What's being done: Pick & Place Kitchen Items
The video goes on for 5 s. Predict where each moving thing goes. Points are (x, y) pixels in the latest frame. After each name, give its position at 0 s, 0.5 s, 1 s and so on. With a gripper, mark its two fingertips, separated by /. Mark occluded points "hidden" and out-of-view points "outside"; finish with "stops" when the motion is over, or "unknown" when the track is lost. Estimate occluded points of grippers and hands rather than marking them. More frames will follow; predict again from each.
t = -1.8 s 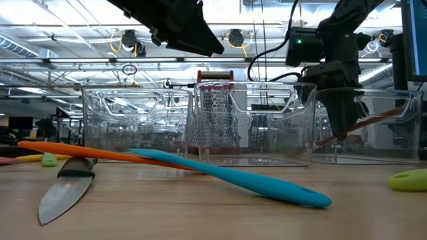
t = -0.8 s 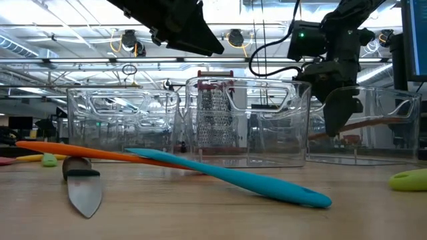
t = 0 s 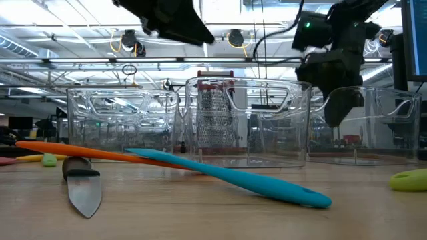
wooden spoon: (357, 156) (357, 157) (357, 157) (351, 157) (329, 157) stops
clear plastic bin: (362, 125) (362, 125) (362, 125) (356, 126) (334, 126) stops
clear plastic bin: (247, 123) (247, 123) (247, 123) (246, 123) (224, 123) (219, 123) stops
clear plastic bin: (125, 124) (125, 124) (125, 124) (125, 124) (114, 124) (111, 124) stops
robot's left gripper: (201, 42)/(210, 40) (135, 45)/(142, 44) (101, 34)/(106, 28) (85, 53)/(86, 45) (81, 54)/(80, 46) (78, 52)/(75, 43) (76, 50)/(73, 40) stops
robot's right gripper: (330, 121)/(333, 125) (361, 96)/(361, 96) (408, 120)/(408, 120) (387, 126)/(387, 126) (380, 134)/(380, 134) outside outside outside outside outside outside

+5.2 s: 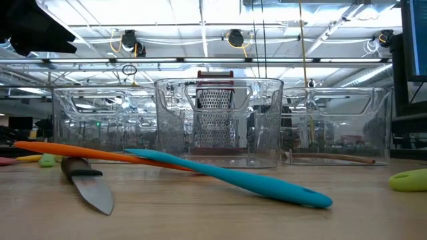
lime green silicone utensil: (412, 180) (416, 180) (420, 179) (421, 179) (421, 179) (421, 179) (420, 179) (419, 179) (418, 179) stops

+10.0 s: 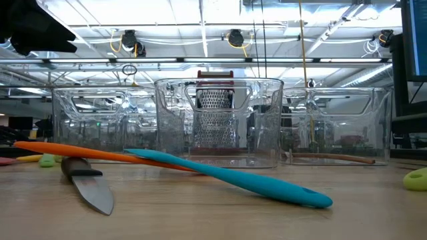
red silicone utensil: hidden (315, 2) (300, 51) (309, 100) (320, 113) (319, 130) (318, 149) stops
robot's right gripper: outside outside (293, 56)/(295, 58) (298, 104)/(299, 105) (306, 114)/(308, 115) (305, 113)/(309, 115) (295, 94)/(295, 94) (346, 34)/(346, 34) outside outside outside

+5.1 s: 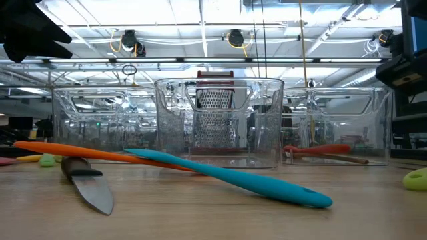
lime green silicone utensil: (418, 179) (419, 179) (420, 171) (420, 113) (420, 55) (372, 22) (322, 23) (311, 41) (313, 66) (314, 90) (311, 113)
robot's right gripper: outside outside outside outside outside outside (312, 24)/(309, 23) (303, 41)/(300, 40) (307, 83)/(304, 82) (312, 95)/(309, 94) (306, 117)/(303, 116)

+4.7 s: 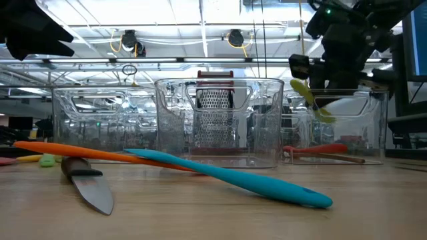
lime green silicone utensil: (312, 101) (310, 123) (310, 127) (304, 128) (304, 128) (298, 124) (298, 137) (298, 148) stops
clear plastic bin: (219, 123) (216, 123) (214, 123) (213, 123) (213, 123) (206, 123) stops
clear plastic bin: (111, 124) (109, 124) (108, 124) (107, 124) (107, 124) (101, 124) stops
pale green utensil: (49, 159) (48, 159) (47, 159) (45, 159) (45, 159) (39, 159) stops
robot's left gripper: (75, 52)/(72, 38) (75, 52)/(72, 38) (75, 52)/(72, 38) (75, 52)/(72, 38) (75, 52)/(72, 38) (76, 52)/(74, 39) (80, 56)/(80, 44) (85, 59)/(87, 50) (86, 60)/(89, 52) (85, 62)/(87, 54) (81, 68)/(82, 59)
robot's right gripper: (311, 105)/(308, 104) (308, 126)/(305, 125) (310, 130)/(305, 129) (302, 130)/(298, 129) (301, 130)/(297, 129) (295, 127)/(292, 125) (296, 128)/(292, 127) (301, 130)/(290, 127) (298, 118)/(286, 114) (317, 89)/(311, 89) (329, 69)/(329, 69)

